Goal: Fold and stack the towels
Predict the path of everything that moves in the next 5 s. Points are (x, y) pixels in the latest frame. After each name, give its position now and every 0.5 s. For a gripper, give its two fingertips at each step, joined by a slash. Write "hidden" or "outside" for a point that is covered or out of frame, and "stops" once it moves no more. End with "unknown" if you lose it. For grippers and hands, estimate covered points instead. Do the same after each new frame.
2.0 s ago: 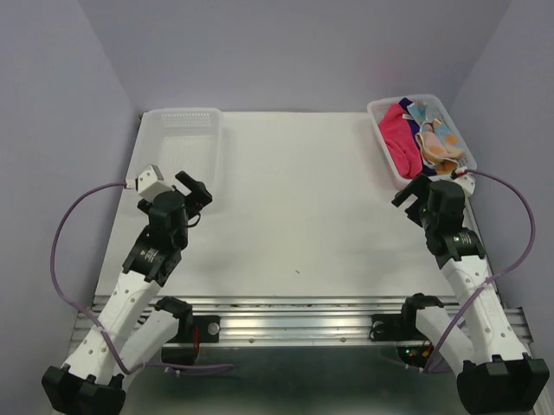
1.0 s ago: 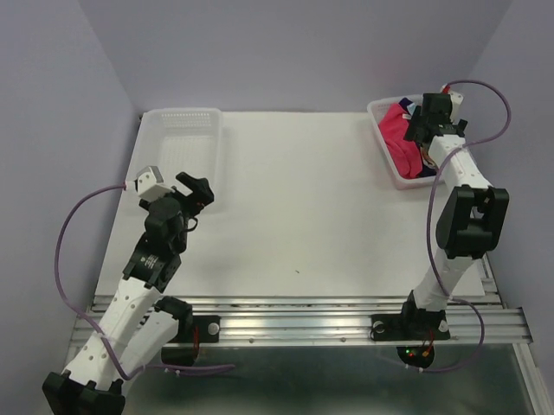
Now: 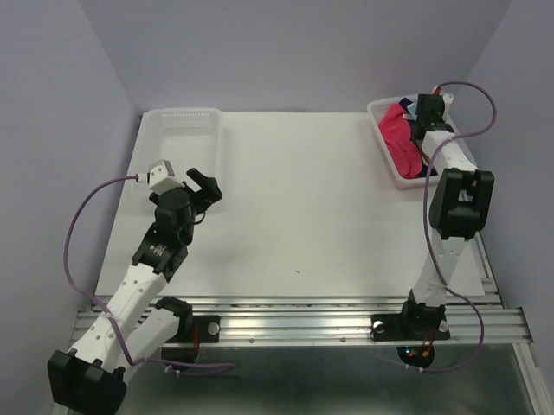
orange polka-dot towel: (439, 145) (425, 140) (346, 125) (296, 192) (299, 212) stops
robot's left gripper: (189, 192)/(214, 179) (189, 191)/(214, 178) (190, 190)/(214, 177) (195, 195)/(217, 181) (225, 208)/(248, 198) (254, 201)/(278, 197) (257, 205)/(280, 201) (257, 204)/(280, 200) (260, 206)/(283, 203) (263, 208)/(283, 206) (269, 207)/(282, 206)
robot's right gripper: (428, 141)/(428, 141) (445, 95)/(445, 95) (353, 46)/(353, 46) (354, 184)/(371, 187) (341, 206)/(369, 212) (327, 226)/(353, 234) (326, 239)/(343, 242) (325, 239)/(336, 241) (331, 239)/(331, 239) stops

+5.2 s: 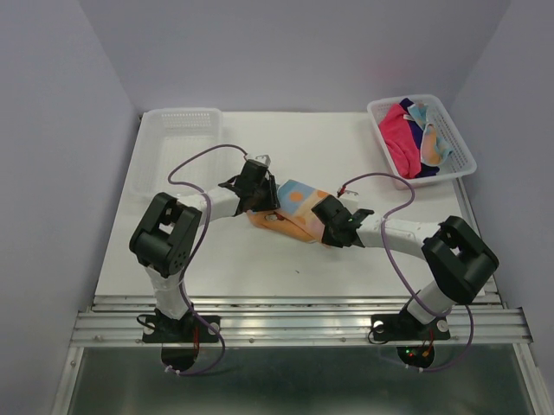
orange polka-dot towel: (299, 212) (298, 212) (293, 202) (285, 183) (276, 164) (281, 183) (289, 191) (295, 188) (296, 198) (297, 208) (298, 212)
robot's left gripper: (271, 207)/(280, 206) (275, 205)/(275, 205) (268, 175)/(268, 175) (244, 131)/(244, 131) (213, 109)/(213, 109) (219, 128)/(219, 128) (245, 125)/(245, 125) (251, 120)/(251, 120) (257, 129)/(257, 129) (257, 181)/(257, 181) (258, 211)/(258, 211)
robot's right gripper: (330, 239)/(330, 239) (331, 239)/(331, 239) (331, 219)/(331, 219) (329, 151)/(329, 151) (330, 116)/(330, 116) (346, 125)/(346, 125) (332, 133)/(332, 133) (334, 126)/(334, 126) (333, 132)/(333, 132) (337, 177)/(337, 177) (338, 211)/(338, 211)

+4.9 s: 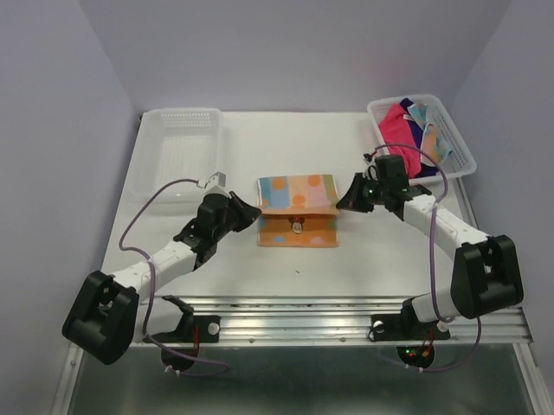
robot's left gripper: (258, 209)/(258, 209) (257, 197)/(257, 197) (255, 221)/(255, 221) (256, 237)/(260, 235) (248, 226)/(269, 218) (250, 196)/(270, 190) (255, 187)/(266, 183) (259, 180)/(263, 179) (262, 178)/(262, 178) (260, 182)/(260, 182) (257, 200)/(257, 200)
robot's right gripper: (339, 205)/(339, 205) (337, 210)/(337, 210) (336, 216)/(336, 216) (336, 232)/(341, 233) (333, 218)/(343, 221) (327, 187)/(337, 188) (329, 185)/(335, 186) (328, 180)/(333, 181) (329, 178)/(329, 178) (330, 181)/(330, 181) (333, 203)/(333, 203)

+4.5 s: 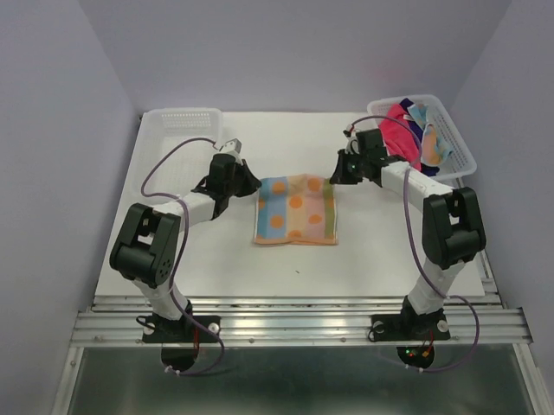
orange polka-dot towel: (296, 210) (296, 217) (295, 223) (295, 226) (296, 226) (296, 227) (294, 224) (289, 221) (285, 217) (250, 207) (211, 199)
robot's left gripper: (260, 182)/(260, 182) (257, 200)/(257, 200) (256, 219)/(256, 219) (249, 236)/(264, 232) (240, 228)/(261, 221) (251, 227)/(272, 221) (266, 226)/(273, 224) (270, 226)/(270, 226) (256, 206)/(256, 206) (233, 193)/(233, 193) (190, 187)/(190, 187)
robot's right gripper: (330, 181)/(330, 181) (333, 203)/(333, 203) (334, 221)/(334, 221) (329, 235)/(340, 237) (328, 222)/(350, 225) (321, 231)/(346, 232) (324, 236)/(349, 237) (326, 232)/(352, 232) (334, 223)/(360, 225) stops

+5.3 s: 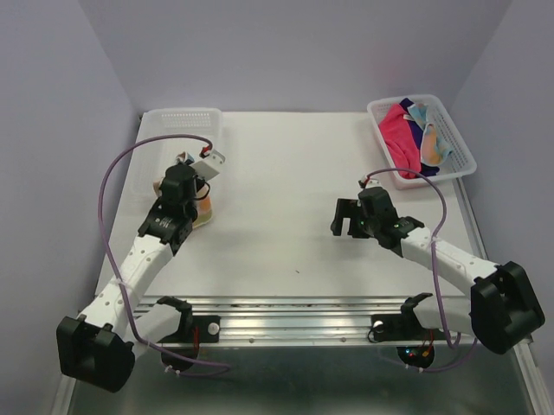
orange polka-dot towel: (187, 194) (188, 179) (187, 171) (184, 168) (184, 166) stops
robot's left gripper: (174, 173)/(174, 173) (171, 149)/(171, 149) (175, 139)/(175, 139) (176, 143)/(176, 143) (183, 140)/(183, 140) (176, 125)/(187, 148) (150, 63)/(186, 71) (168, 163)/(195, 156) (161, 155)/(187, 144) (161, 158)/(188, 147) (170, 155)/(196, 146)
robot's right gripper: (332, 226)/(359, 227) (336, 224)/(363, 225) (339, 223)/(367, 225) (345, 211)/(374, 213) (347, 205)/(377, 207) (346, 198)/(376, 199) (381, 133)/(408, 145) (418, 125)/(442, 137) (418, 137)/(424, 140) (426, 136)/(426, 136) (444, 109)/(444, 109)

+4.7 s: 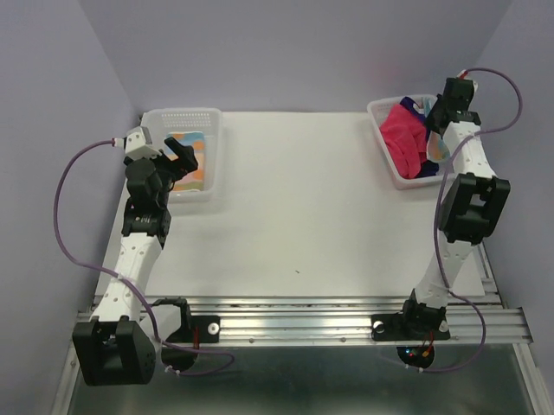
light blue polka-dot towel: (436, 132) (434, 137) (431, 142) (430, 143) (429, 143) (428, 143) (428, 143) (428, 143) (429, 144) (433, 140) (439, 126)
pink towel: (403, 140) (404, 144) (404, 148) stops
robot's right gripper: (435, 125)/(435, 125) (441, 111)/(441, 111) (430, 125)/(432, 126) (412, 145)/(433, 153) (420, 150)/(432, 155) (418, 145)/(434, 153) (425, 143)/(428, 145) (423, 138)/(431, 142) (417, 139)/(437, 148) (437, 146)/(440, 147) (471, 106)/(471, 106)

